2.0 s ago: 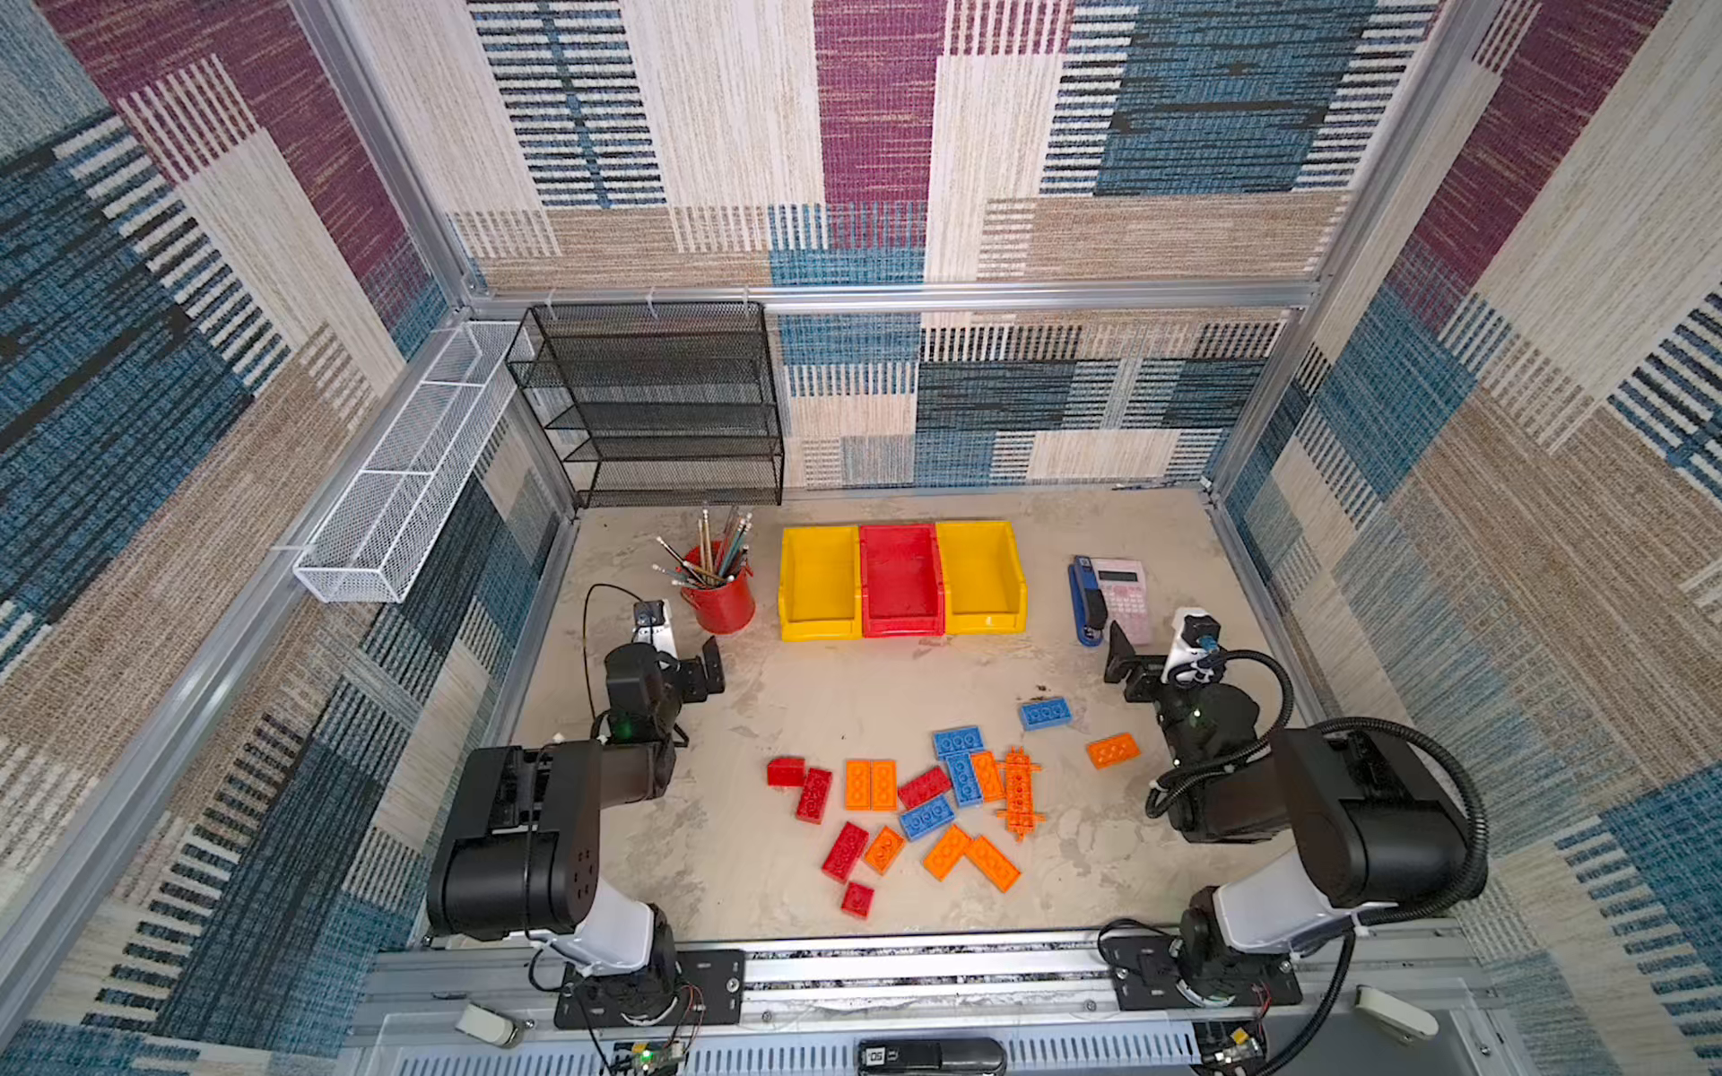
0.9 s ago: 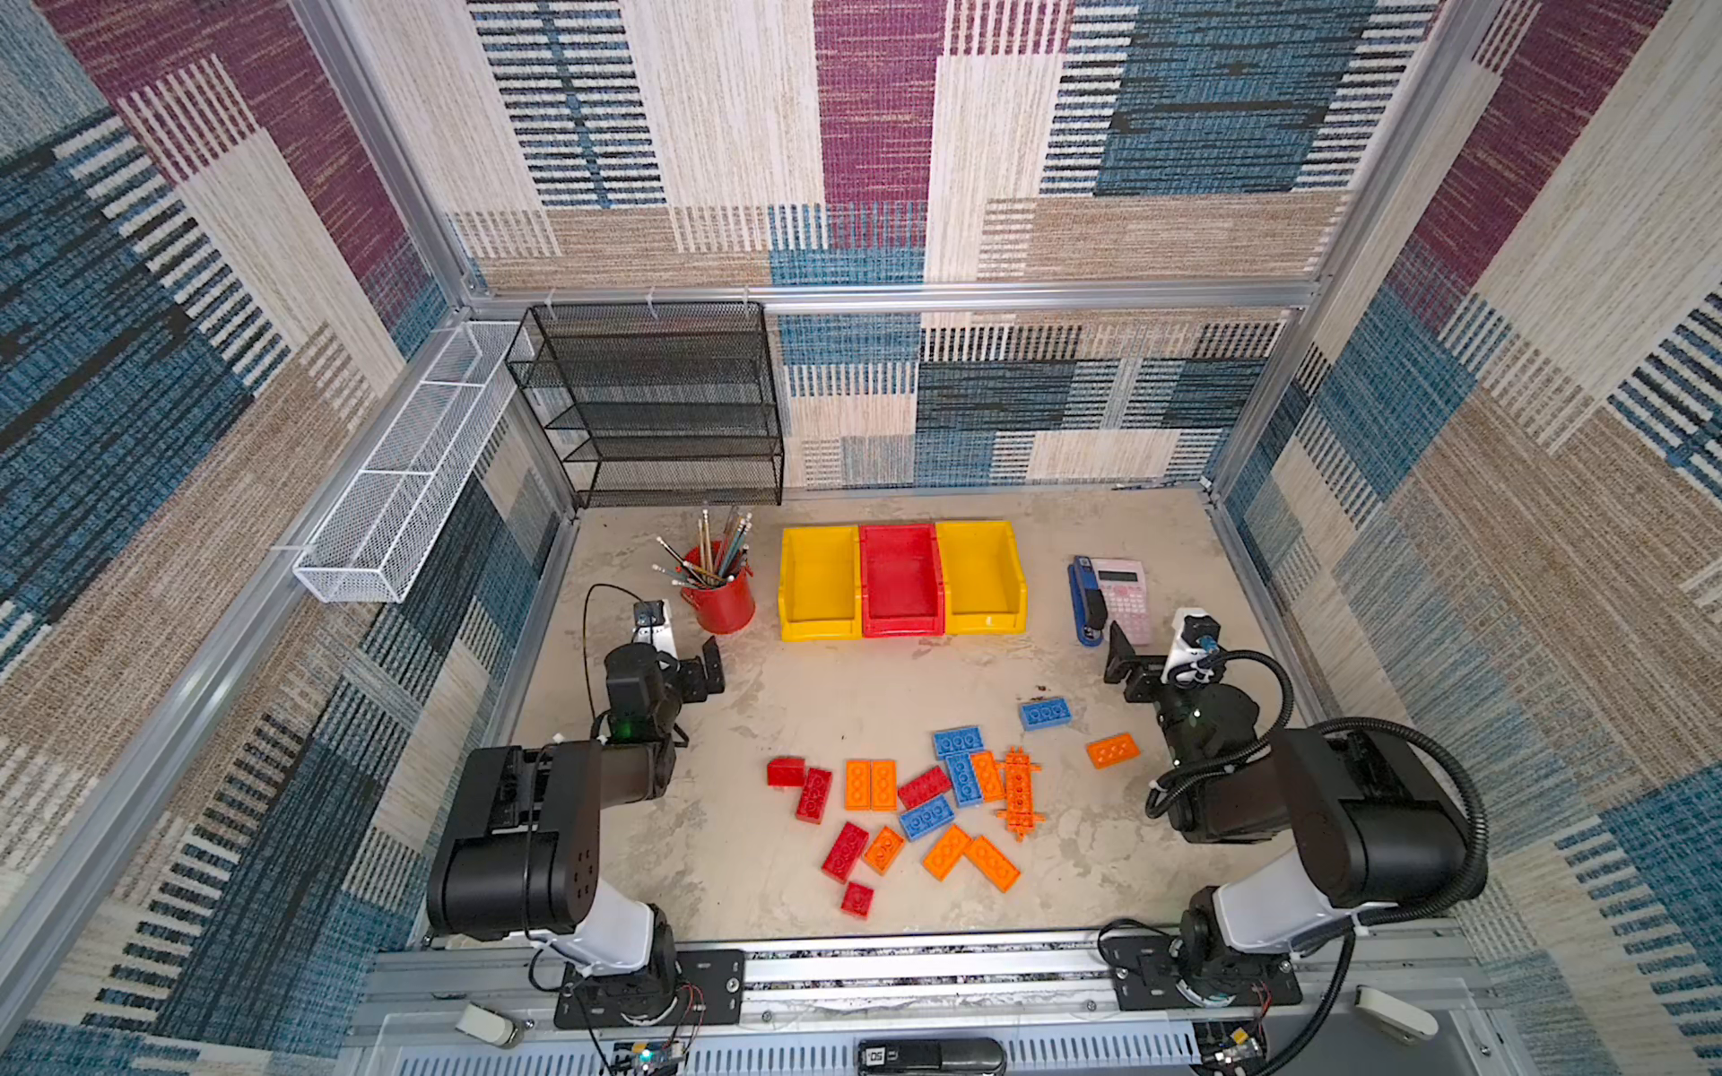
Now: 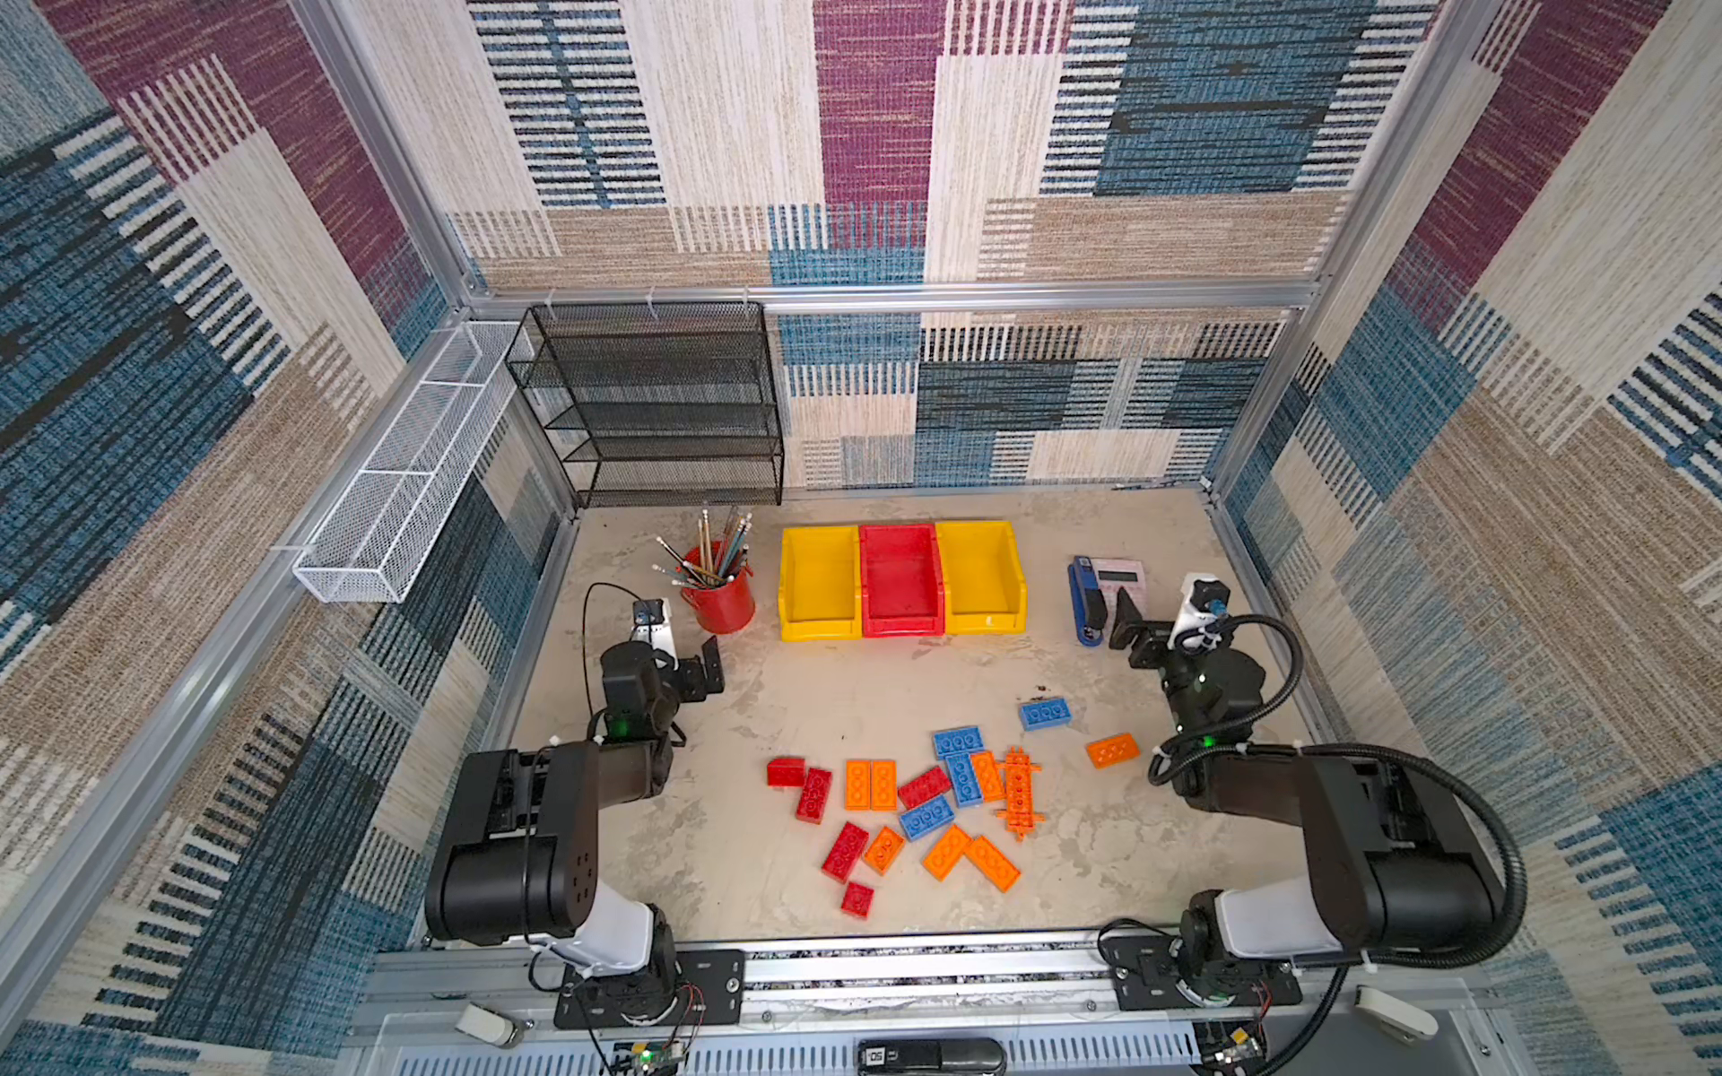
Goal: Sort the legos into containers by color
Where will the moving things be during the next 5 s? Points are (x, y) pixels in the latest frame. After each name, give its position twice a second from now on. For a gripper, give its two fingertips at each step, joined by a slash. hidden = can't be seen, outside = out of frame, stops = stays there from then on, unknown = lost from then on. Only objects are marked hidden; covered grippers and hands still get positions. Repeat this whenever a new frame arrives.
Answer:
blue lego brick: (1044, 713) (1044, 713) (1044, 713) (1044, 713) hidden hidden hidden hidden hidden (891, 573) (891, 573)
left gripper: (675, 640)/(713, 638) (727, 624)/(761, 621) (775, 691)/(818, 683) (813, 721)/(850, 724) (831, 724)/(869, 726) (834, 724)/(872, 726) (834, 724)/(872, 725) (832, 724)/(870, 726) (826, 724)/(863, 726) (818, 724)/(856, 726) (844, 767)/(882, 778)
right gripper: (1119, 589)/(1154, 603) (1087, 597)/(1119, 589) (1039, 654)/(1071, 643) (1028, 713)/(1036, 678) (1030, 729)/(1028, 689) (1030, 729)/(1028, 694) (1002, 673)/(998, 639) (935, 598)/(930, 567) (889, 579)/(883, 545) (880, 586)/(872, 541) (920, 683)/(910, 642)

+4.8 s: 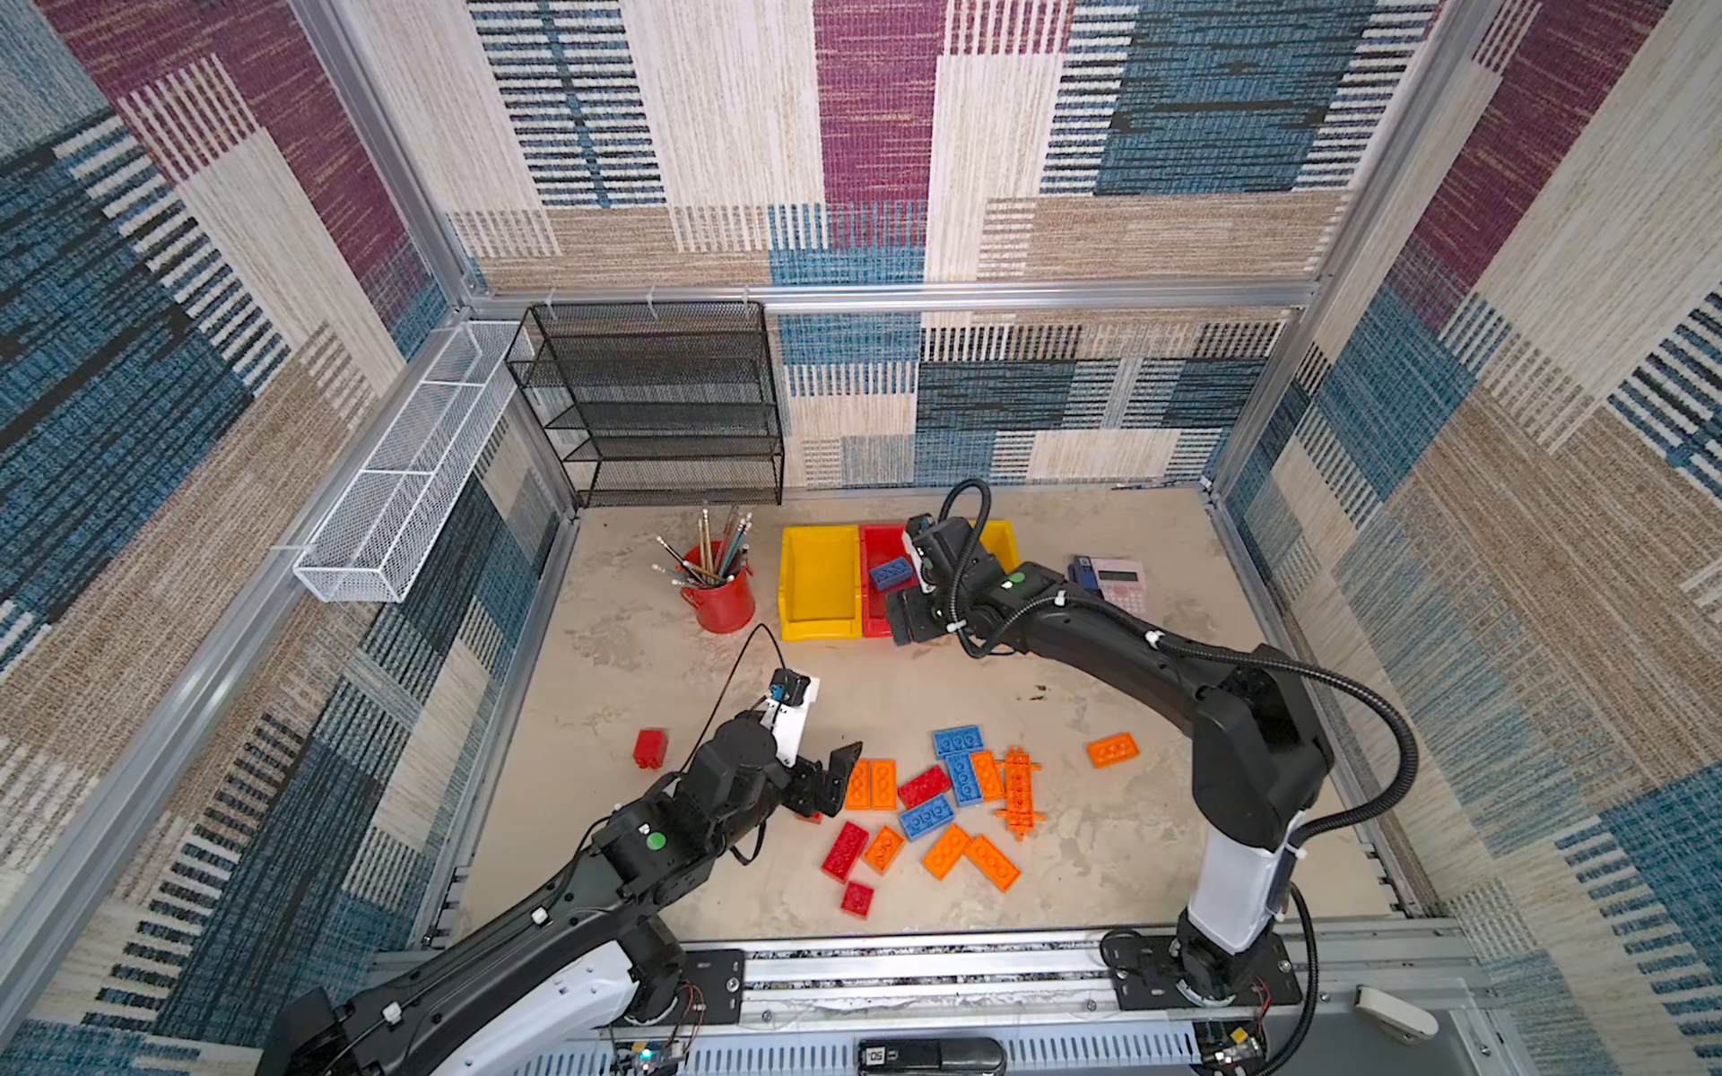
blue lego brick: (958, 742) (958, 742) hidden hidden hidden hidden hidden (901, 603) stops
left gripper: (826, 737)/(864, 742) (872, 812)/(909, 831) (866, 810)/(904, 826) (853, 802)/(891, 815) (853, 782)/(891, 793) (852, 758)/(890, 764) (848, 721)/(885, 724) (859, 758)/(897, 766) (868, 799)/(906, 811) (864, 810)/(902, 823) (857, 810)/(895, 821)
right gripper: (899, 640)/(888, 600) (952, 748)/(944, 705) (944, 759)/(939, 718) (939, 759)/(934, 724) (911, 678)/(904, 644) (886, 608)/(878, 576) (877, 584)/(869, 550) (898, 646)/(888, 605) (941, 737)/(949, 708) (952, 783)/(986, 767) (952, 792)/(989, 778)

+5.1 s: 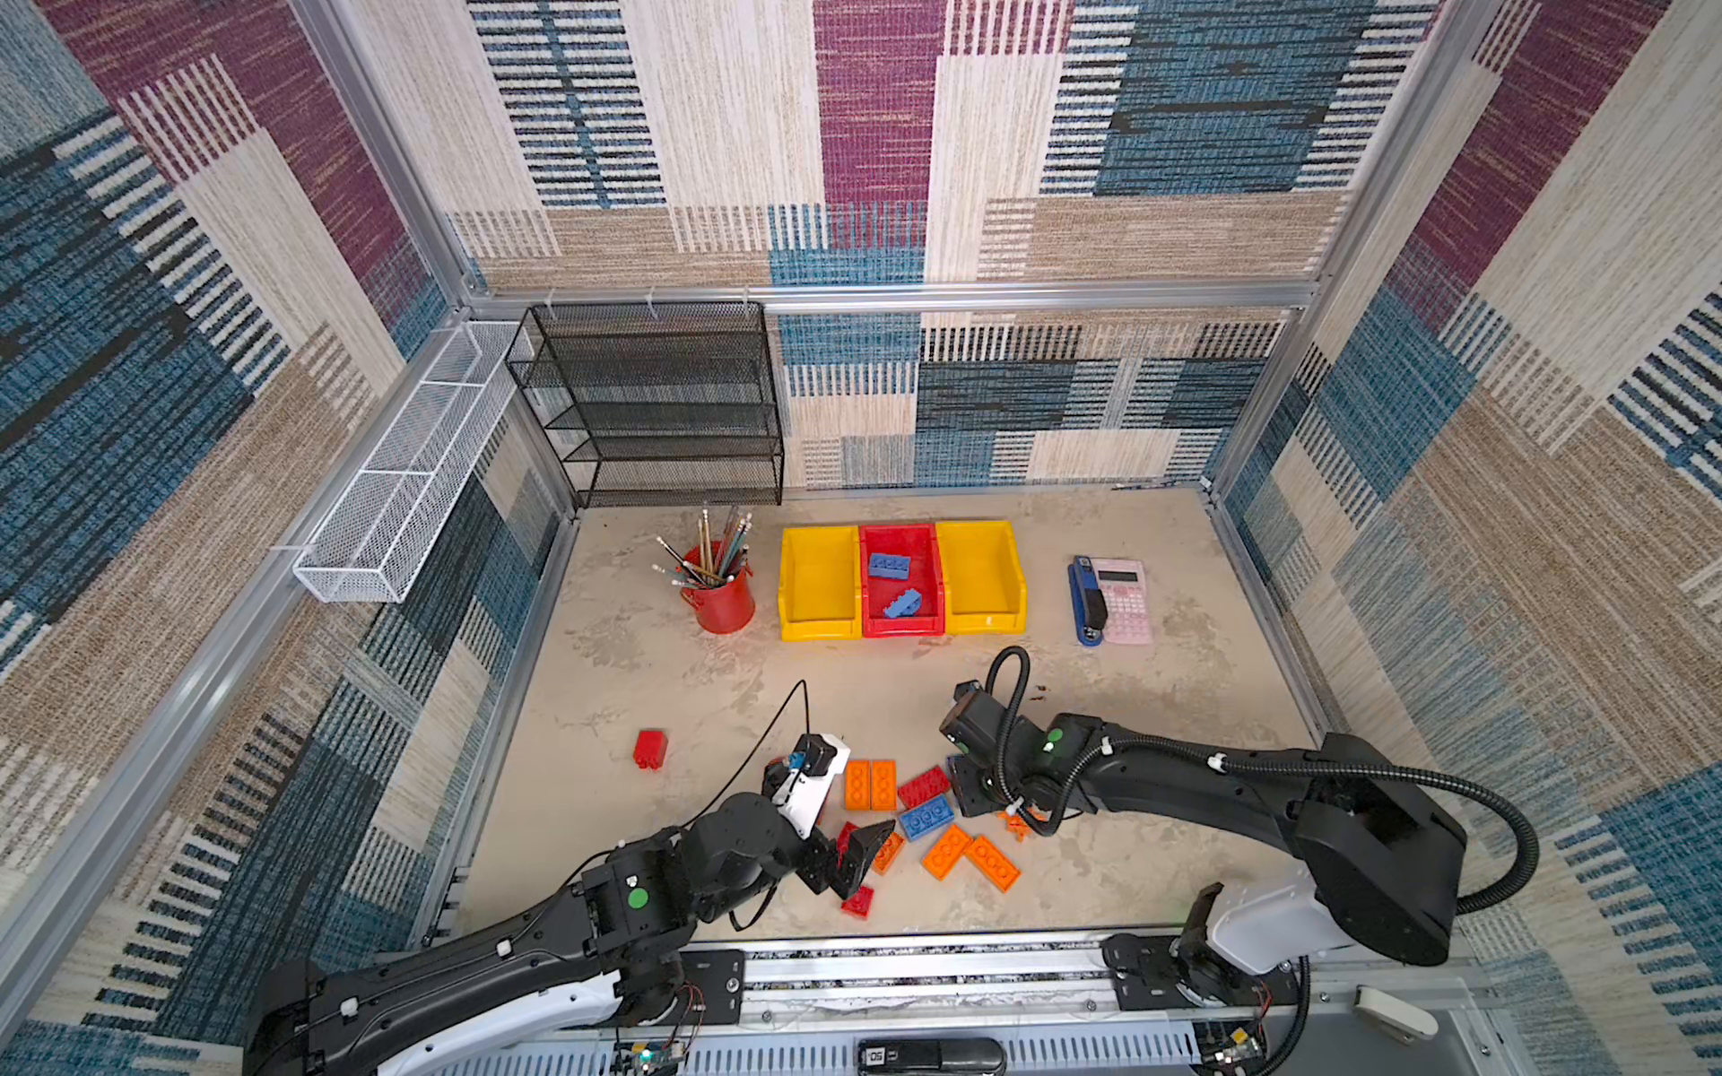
blue lego brick: hidden hidden hidden hidden hidden (984, 734) (982, 734) hidden hidden (896, 586) (896, 584)
left gripper: (856, 810)/(893, 820) (850, 815)/(891, 820) (850, 815)/(891, 820) (853, 815)/(891, 820) (856, 812)/(893, 820) (852, 813)/(890, 818) (846, 812)/(884, 815) (840, 795)/(878, 800) (836, 778)/(873, 783) (836, 767)/(874, 772) (880, 808)/(913, 824)
right gripper: (952, 794)/(990, 780) (952, 794)/(990, 780) (936, 767)/(974, 753) (958, 745)/(995, 732) (963, 740)/(1001, 726) (952, 730)/(986, 716) (944, 722)/(975, 706) (914, 657)/(943, 645) (886, 604)/(915, 594) (877, 583)/(911, 575) (936, 655)/(971, 645)

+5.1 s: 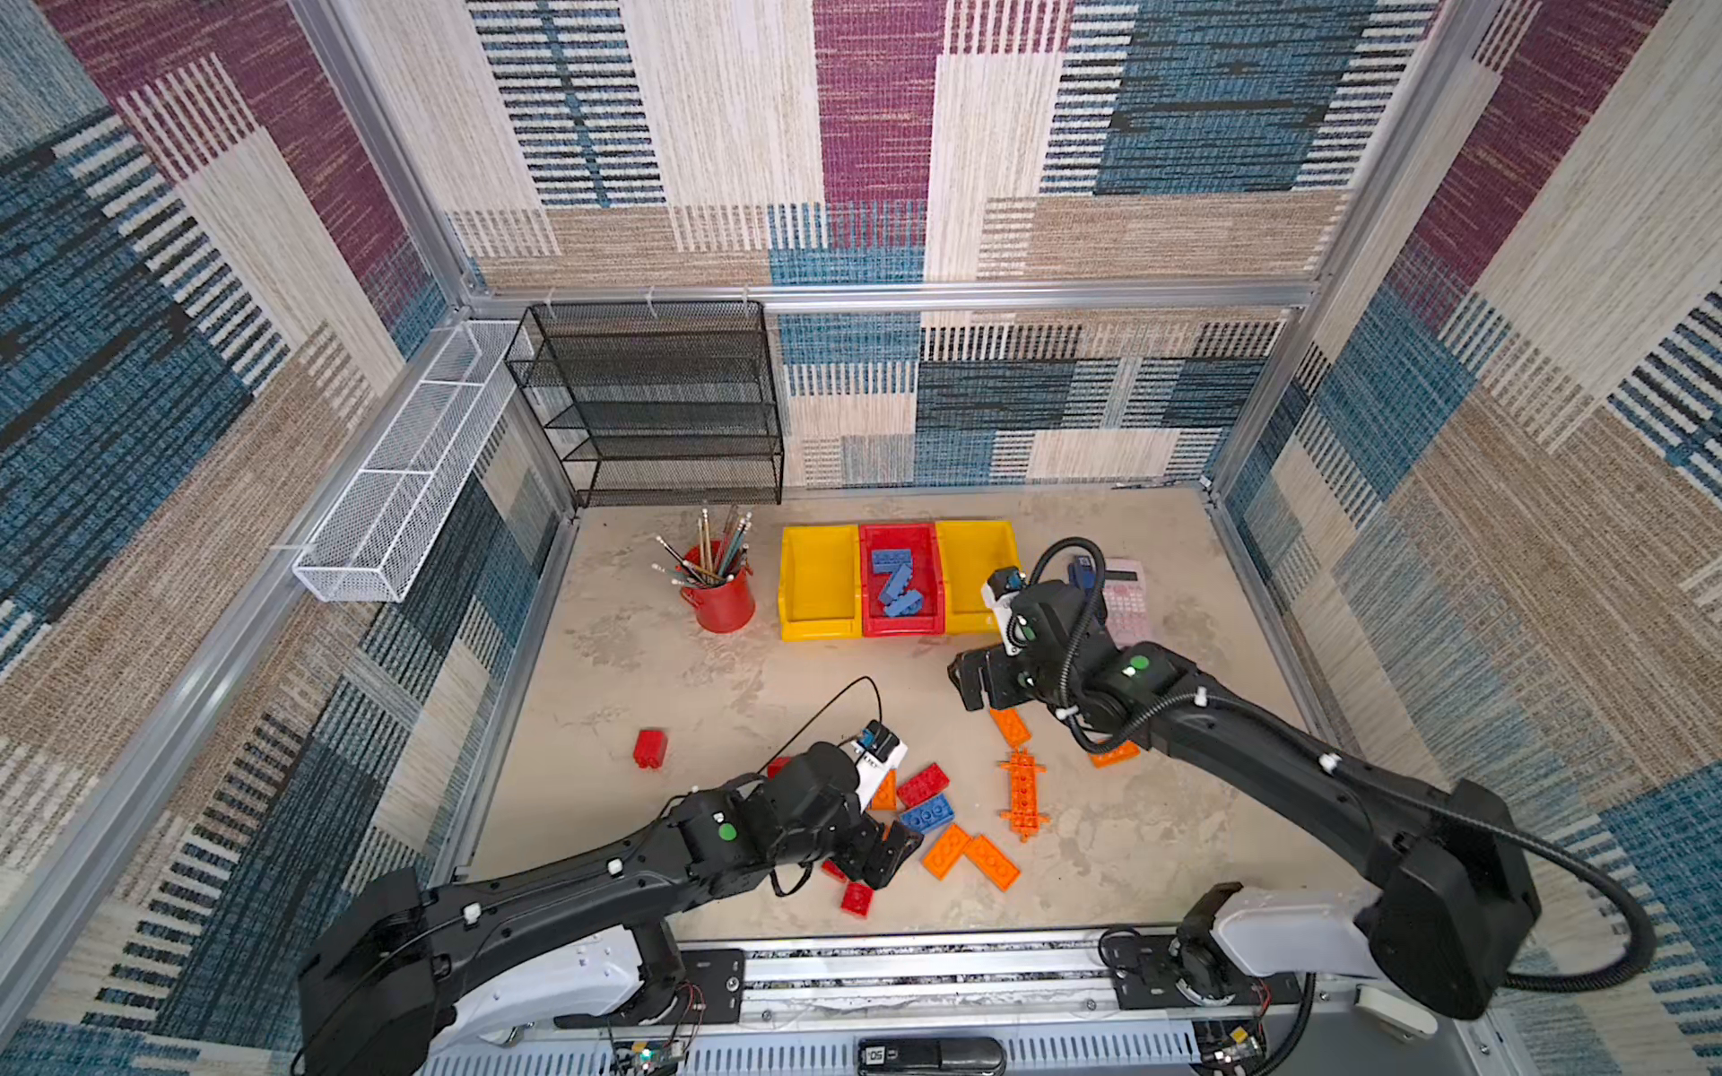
blue lego brick: (926, 818) (926, 818) (926, 818) (926, 814) (926, 807) hidden (902, 655) (905, 620) (907, 592) stops
left gripper: (891, 818)/(923, 837) (912, 815)/(931, 845) (917, 806)/(934, 836) (918, 802)/(934, 830) (919, 792)/(933, 818) (912, 751)/(926, 774) (899, 645)/(916, 665) (900, 599)/(923, 615) (899, 562)/(926, 573) (826, 662)/(858, 666) (782, 730)/(814, 727)
right gripper: (950, 672)/(985, 662) (977, 681)/(1012, 678) (975, 684)/(1010, 682) (978, 683)/(1013, 681) (979, 677)/(1014, 677) (981, 675)/(1016, 675) (987, 674)/(1022, 674) (986, 670)/(1021, 670) (982, 664)/(1017, 664) (944, 722)/(978, 716) (920, 760)/(947, 757)

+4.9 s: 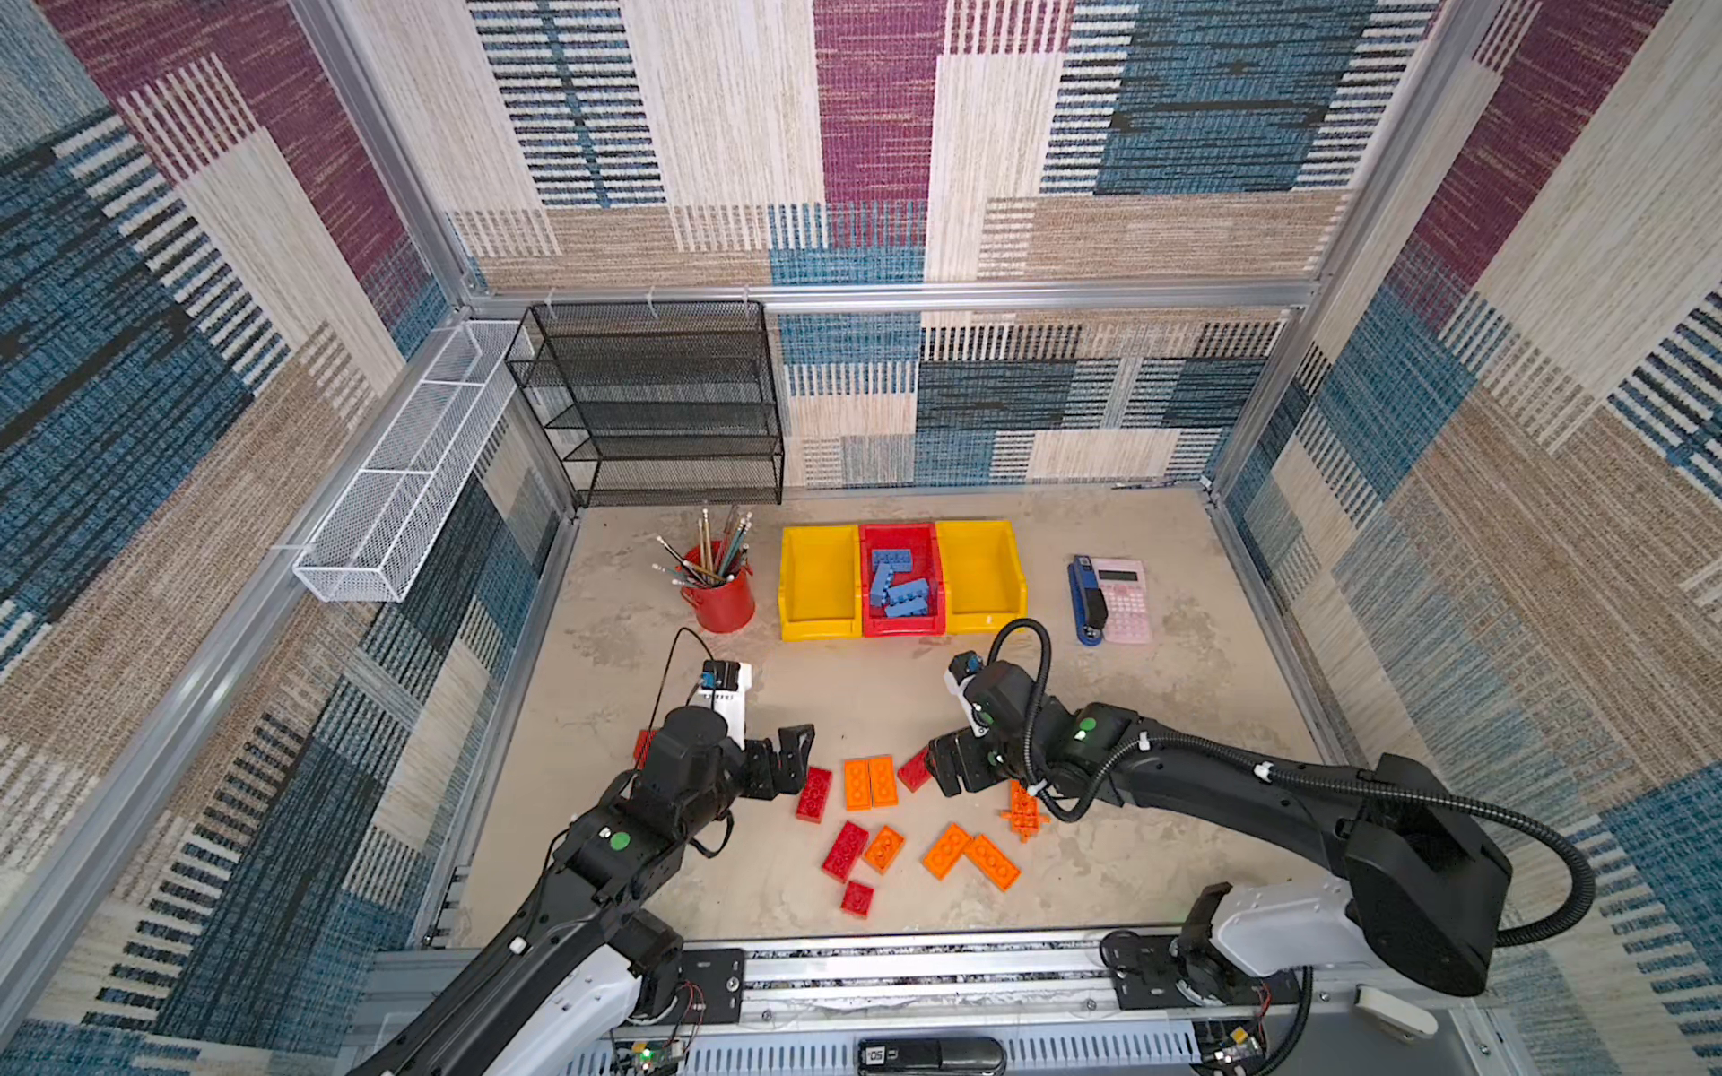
long red lego brick: (923, 767) hidden hidden hidden hidden hidden (969, 568) stops
left gripper: (783, 729)/(815, 726) (777, 735)/(811, 732) (773, 739)/(808, 736) (769, 743)/(804, 740) (770, 740)/(805, 738) (760, 732)/(793, 729) (740, 724)/(768, 719) (711, 729)/(739, 721) (675, 742)/(706, 729) stops
right gripper: (923, 759)/(950, 751) (909, 766)/(936, 781) (902, 768)/(928, 792) (905, 757)/(927, 783) (933, 670)/(951, 698) (947, 594)/(962, 625) (941, 558)/(955, 592) (936, 579)/(954, 614) (931, 639)/(956, 674) (929, 675)/(958, 710) (930, 673)/(960, 710)

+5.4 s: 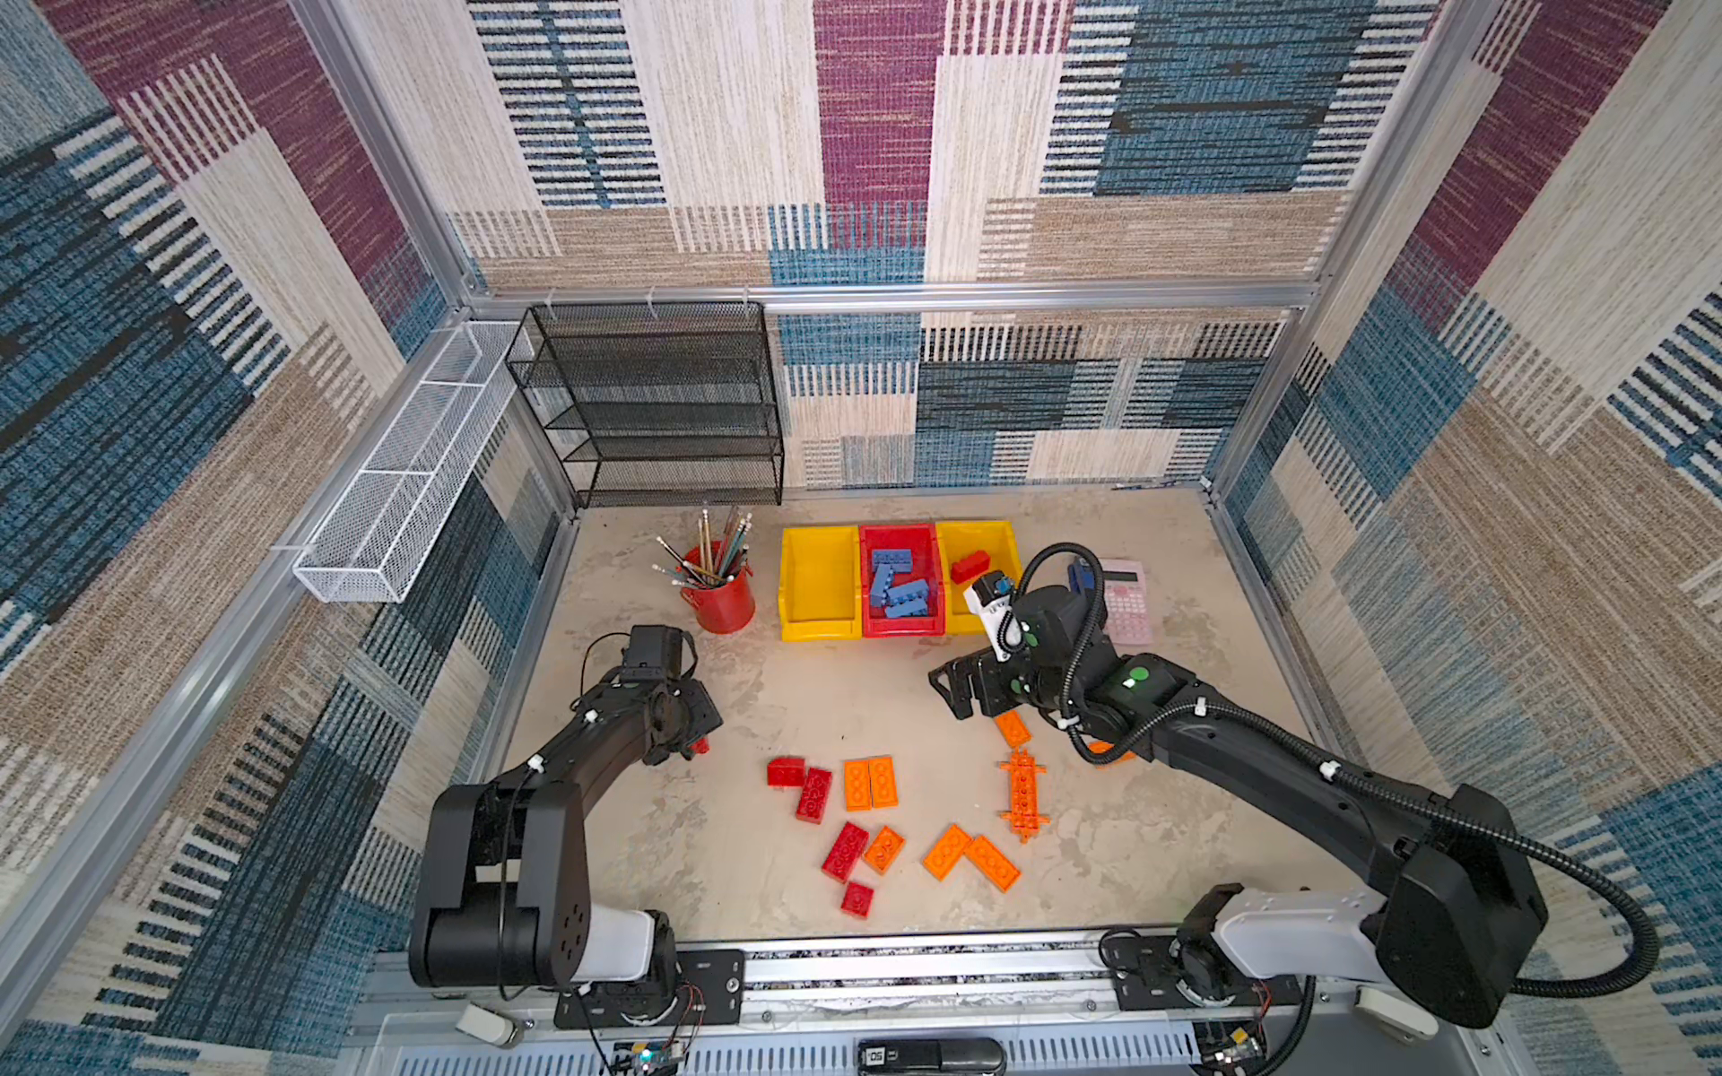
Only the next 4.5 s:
small red lego brick: (694, 740) (726, 725) (768, 689) (895, 583) hidden (987, 600) stops
left gripper: (681, 753)/(713, 729) (712, 738)/(744, 717) (755, 702)/(787, 683) (884, 590)/(916, 582) (941, 566)/(971, 562) (954, 565)/(985, 562) (873, 644)/(906, 643) (801, 735)/(834, 730) (775, 785)/(809, 774) (778, 785)/(807, 769)
right gripper: (931, 672)/(961, 710) (946, 677)/(977, 716) (965, 683)/(997, 725) (1001, 673)/(1027, 727) (1016, 659)/(1037, 717) (1015, 652)/(1034, 710) (994, 664)/(1016, 716) (980, 675)/(1005, 724) stops

